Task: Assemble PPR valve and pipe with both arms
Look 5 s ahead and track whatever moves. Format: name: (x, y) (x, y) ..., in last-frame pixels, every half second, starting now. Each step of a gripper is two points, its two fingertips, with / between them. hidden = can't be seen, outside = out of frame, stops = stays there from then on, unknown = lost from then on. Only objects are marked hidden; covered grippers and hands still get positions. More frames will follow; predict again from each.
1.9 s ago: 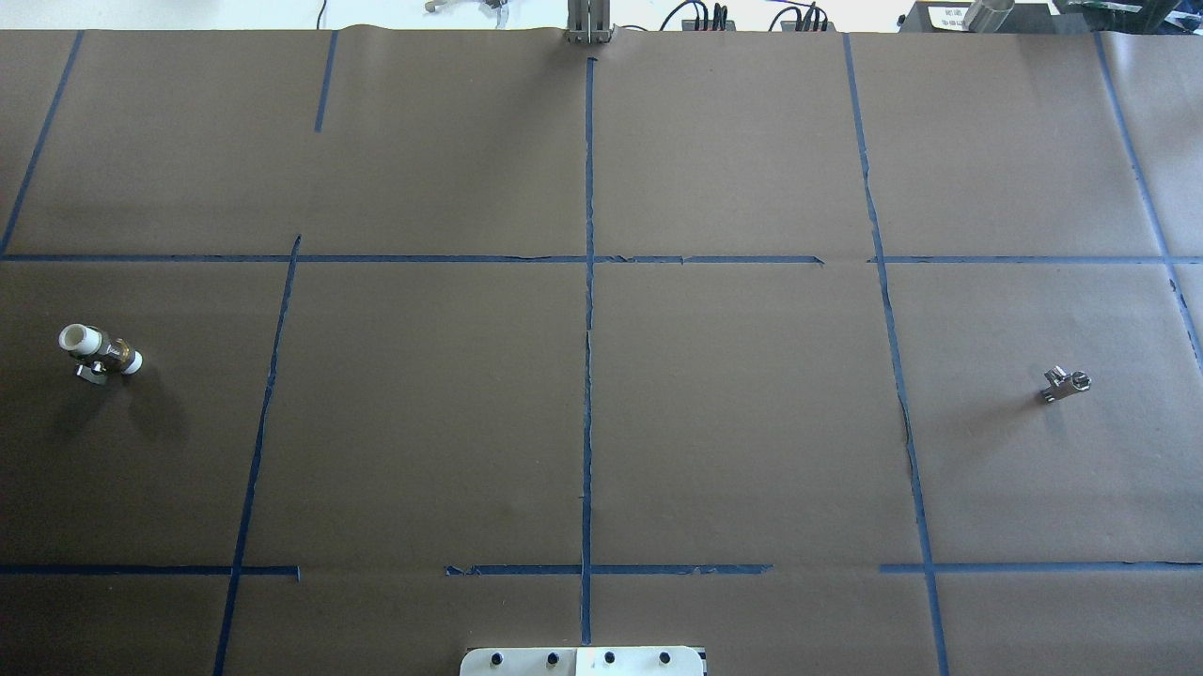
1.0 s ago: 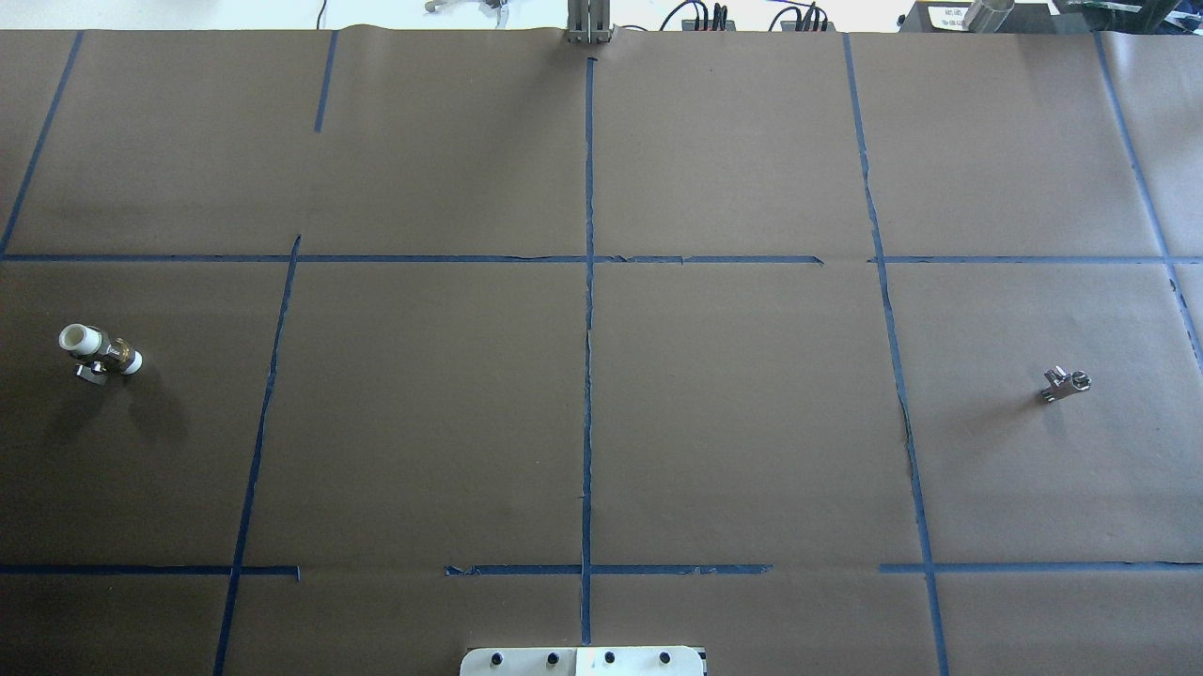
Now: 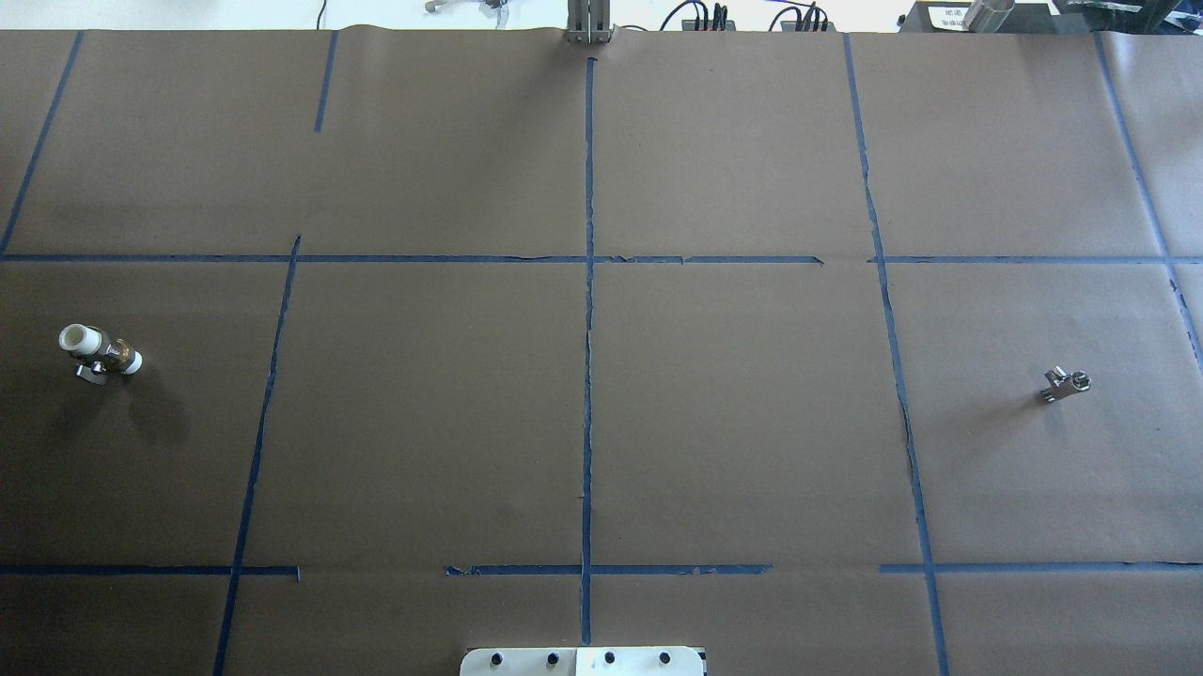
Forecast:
white PPR valve with brass body: (102, 353) (102, 353) (102, 353) (102, 353) (102, 353) (102, 353) (102, 353) (106, 348) (162, 326) (313, 328) (478, 353)
robot's left gripper: outside outside outside/(22, 334) outside/(67, 338) (32, 342)/(106, 345) (42, 342)/(112, 345) (54, 345)/(107, 347) (69, 347)/(97, 348) (109, 309)/(137, 309) (293, 323)/(322, 323) (465, 350)/(494, 349)

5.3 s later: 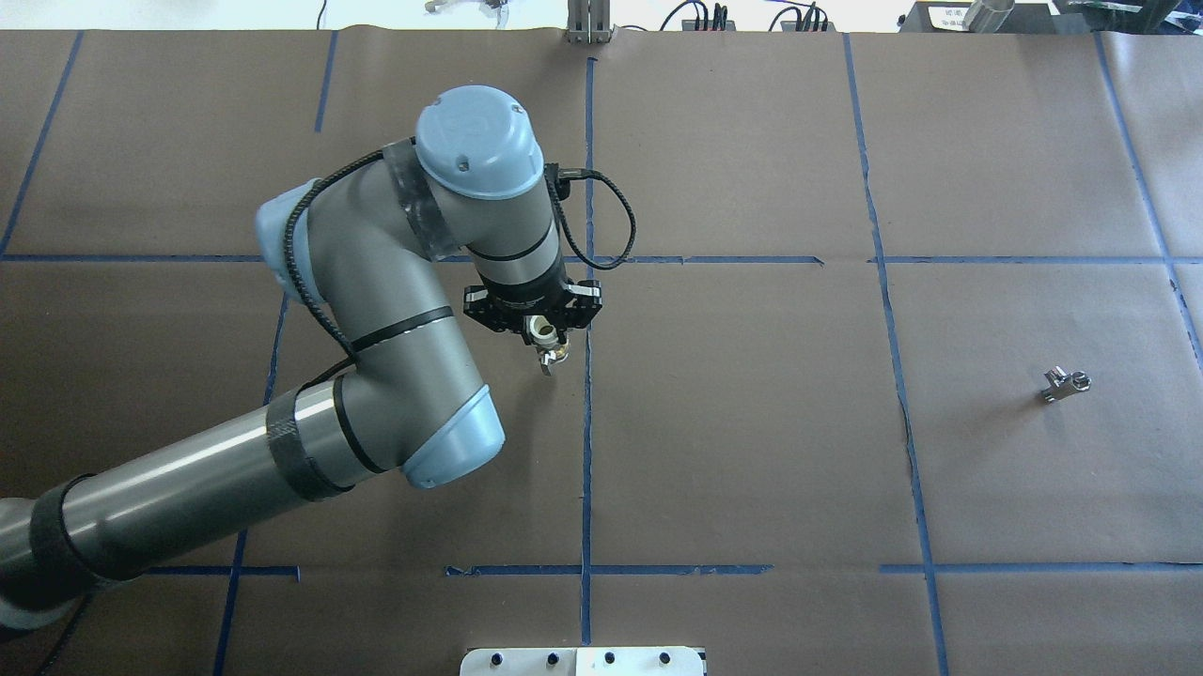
white PPR valve with brass body: (545, 342) (580, 355) (584, 362) stops
robot's left gripper: (528, 340)/(557, 339) (565, 352)/(593, 352) (570, 362)/(598, 361) (566, 366)/(595, 366) (557, 361)/(626, 359) (566, 346)/(642, 338) (515, 326)/(593, 315) (470, 319)/(547, 307) (459, 323)/(538, 310) stops
robot's right gripper: outside outside outside outside outside outside (1163, 346)/outside (1070, 372)/(1132, 366) (1046, 391)/(1105, 384) (1046, 392)/(1095, 386) (1052, 391)/(1082, 387)

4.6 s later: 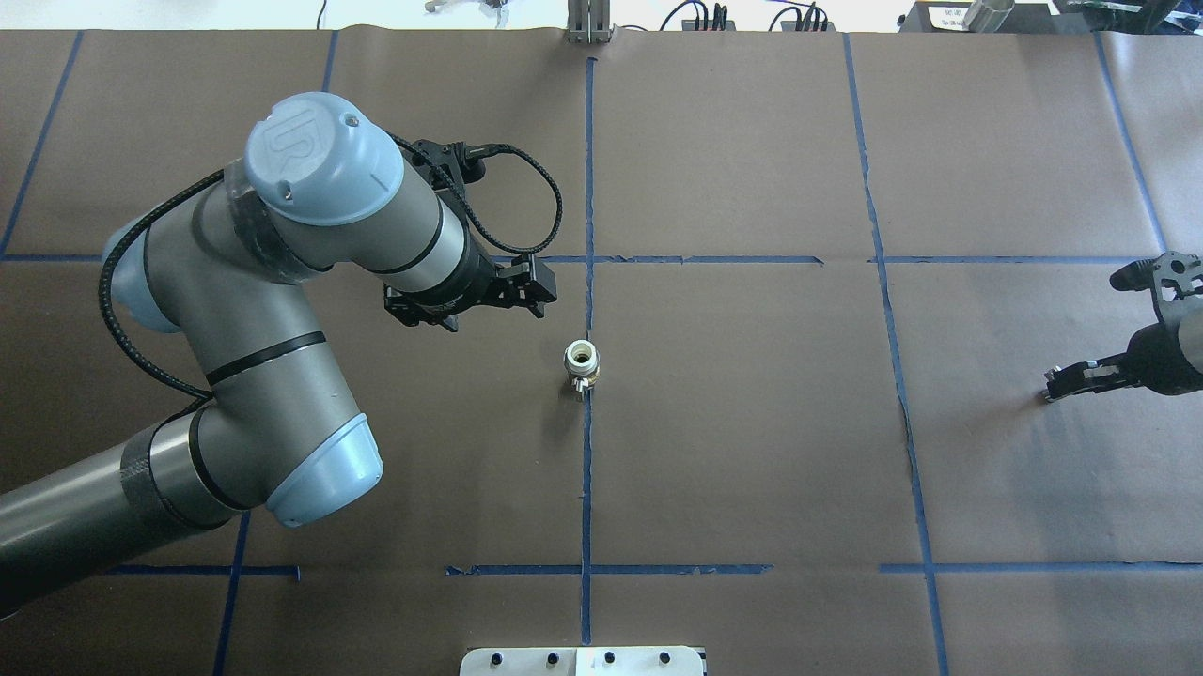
small chrome pipe fitting: (1066, 385) (1066, 385) (1064, 384) (1043, 367) (986, 338) (846, 300) (683, 281) (575, 260) (541, 269) (554, 303) (567, 329)
robot's left gripper: (459, 323)/(537, 310) (460, 323)/(537, 311) (460, 323)/(538, 310) (458, 322)/(536, 309) (408, 322)/(487, 308) (332, 323)/(411, 314) (257, 326)/(335, 327) (207, 333)/(285, 339) (190, 341)/(269, 346) stops
robot's right gripper: (1047, 392)/(1092, 386) (1053, 391)/(1079, 387) (1054, 390)/(1076, 387) (1050, 384)/(1071, 382) (983, 342)/(1004, 342) (835, 300)/(856, 305) (668, 276)/(692, 286) (554, 256)/(580, 268) (528, 271)/(553, 282) (545, 316)/(569, 326) (559, 327)/(583, 337)

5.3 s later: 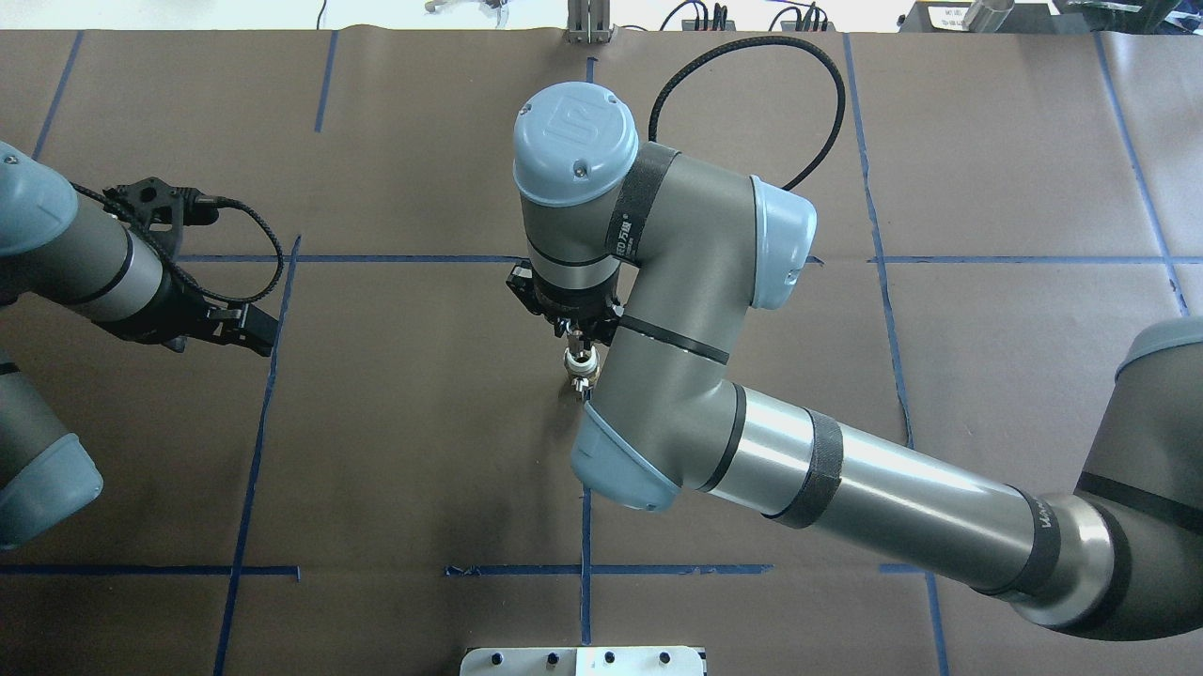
robot's left gripper: (187, 343)/(266, 348) (188, 343)/(267, 347) (188, 343)/(267, 347) (189, 343)/(268, 347) (189, 343)/(268, 347) (189, 343)/(268, 347) (187, 342)/(267, 346) (185, 343)/(264, 347) (149, 327)/(229, 335) (40, 295)/(115, 314) outside
robot's right gripper: (563, 332)/(587, 343) (564, 339)/(588, 349) (567, 341)/(591, 351) (568, 341)/(592, 351) (567, 341)/(591, 351) (570, 345)/(594, 355) (557, 340)/(607, 361) (565, 337)/(640, 367) (720, 320)/(804, 343) (881, 284)/(967, 293) (1068, 274)/(1152, 269)

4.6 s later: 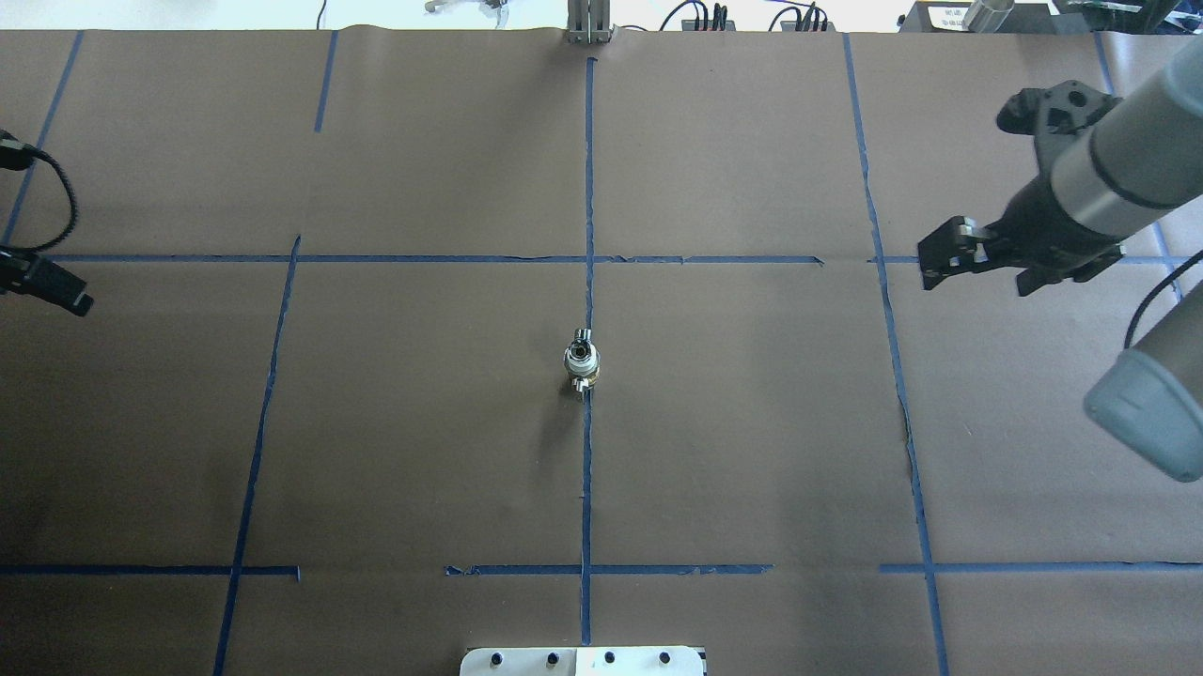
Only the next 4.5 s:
robot's left gripper: (9, 286)/(82, 306) outside outside outside outside outside stops
robot's right gripper: (927, 283)/(1013, 288) (1114, 270)/(1197, 264) outside outside outside outside outside outside stops

